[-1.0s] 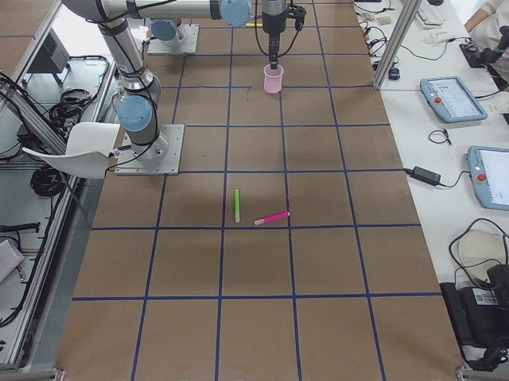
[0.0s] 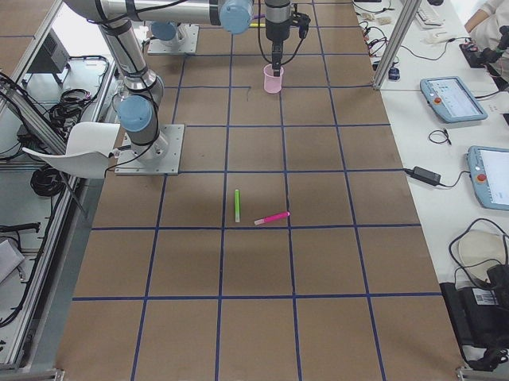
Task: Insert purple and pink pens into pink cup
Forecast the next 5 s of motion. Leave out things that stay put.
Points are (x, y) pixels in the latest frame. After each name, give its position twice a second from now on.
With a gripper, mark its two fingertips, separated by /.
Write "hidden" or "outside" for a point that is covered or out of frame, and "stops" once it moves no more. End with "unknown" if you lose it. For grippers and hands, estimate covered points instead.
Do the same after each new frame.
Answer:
pink pen: (272, 217) (272, 217) (272, 217) (272, 217) (272, 217) (272, 217) (273, 217) (274, 217) (285, 180) (287, 114) (289, 61)
right gripper: (277, 76)/(277, 71) (281, 115)/(281, 109) (290, 168)/(293, 162) (291, 190)/(292, 184) (290, 204)/(289, 197) (290, 219)/(286, 211) (289, 220)/(286, 213) (289, 218)/(287, 213) (299, 177)/(296, 173) (298, 107)/(295, 104) (296, 50)/(293, 48)

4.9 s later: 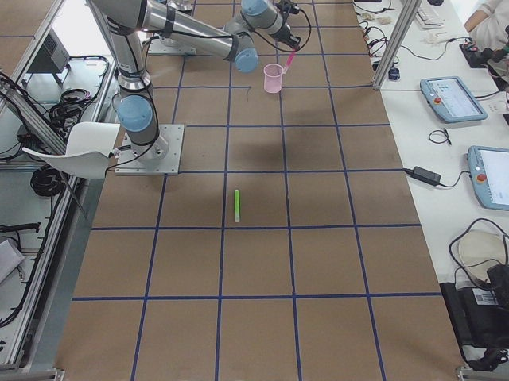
pink pen: (289, 60) (285, 62) (281, 64) (277, 66) (275, 70) (274, 75) stops
purple pen: hidden hidden hidden (289, 5) hidden hidden hidden (276, 71) (275, 73) (275, 76) (274, 77)
right gripper: (297, 50)/(294, 48) (292, 51)/(290, 49) (288, 52)/(286, 49) (288, 54)/(285, 51) (298, 58)/(296, 54) (309, 62)/(307, 57) (299, 66)/(299, 62) (284, 71)/(286, 66) (281, 73)/(282, 68) (278, 75)/(280, 70) (277, 76)/(278, 71)

